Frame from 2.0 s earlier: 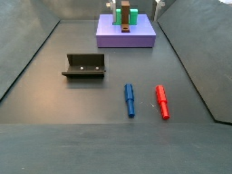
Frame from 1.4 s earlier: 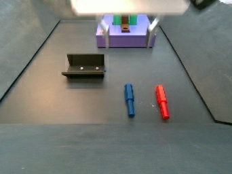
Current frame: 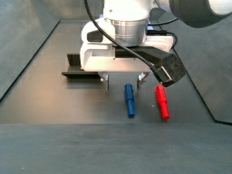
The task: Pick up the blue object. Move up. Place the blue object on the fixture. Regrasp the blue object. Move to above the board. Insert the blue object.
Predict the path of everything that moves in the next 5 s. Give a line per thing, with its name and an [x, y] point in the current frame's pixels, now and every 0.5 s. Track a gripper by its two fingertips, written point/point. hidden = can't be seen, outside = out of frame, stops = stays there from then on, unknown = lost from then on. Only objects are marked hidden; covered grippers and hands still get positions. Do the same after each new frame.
blue peg: [130, 100] [124, 101] [125, 100] [126, 98] [128, 90] [128, 81] [122, 73] [113, 63] [104, 54] [94, 48] [88, 48]
gripper: [107, 88]/[136, 88] [113, 89]/[131, 89] [117, 88]/[129, 88] [117, 86]/[130, 86] [119, 82]/[131, 82] [120, 70]/[133, 70] [115, 62]/[128, 63] [108, 48]/[121, 49] [97, 30]/[111, 33] [89, 21]/[102, 24] [81, 34]/[93, 35]

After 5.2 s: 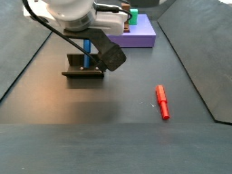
blue peg: [87, 50] [89, 54] [89, 56] [90, 56] stops
gripper: [80, 36]/[92, 37] [83, 42]/[94, 43] [84, 43]/[95, 45] [76, 42]/[101, 45] [72, 30]/[98, 34] [70, 29]/[96, 33] [69, 32]/[96, 34] [70, 29]/[98, 32] [74, 35]/[101, 38] [75, 44]/[101, 46] [82, 48]/[98, 49]

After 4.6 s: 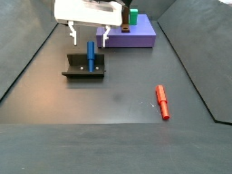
blue peg: [91, 56] [91, 56] [92, 54] [92, 53] [91, 43] [89, 28] hidden hidden hidden hidden hidden
gripper: [76, 45]/[102, 47] [85, 48]/[96, 49] [84, 46]/[96, 47] [86, 44]/[97, 45] [86, 44]/[98, 45] outside outside outside outside outside outside

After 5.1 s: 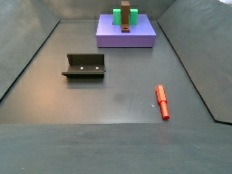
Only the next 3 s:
blue peg: hidden hidden [124, 2] [124, 5] [124, 7] [124, 9] [124, 11]
gripper: outside outside outside outside outside [119, 2]/[127, 2] [120, 3]/[128, 3]

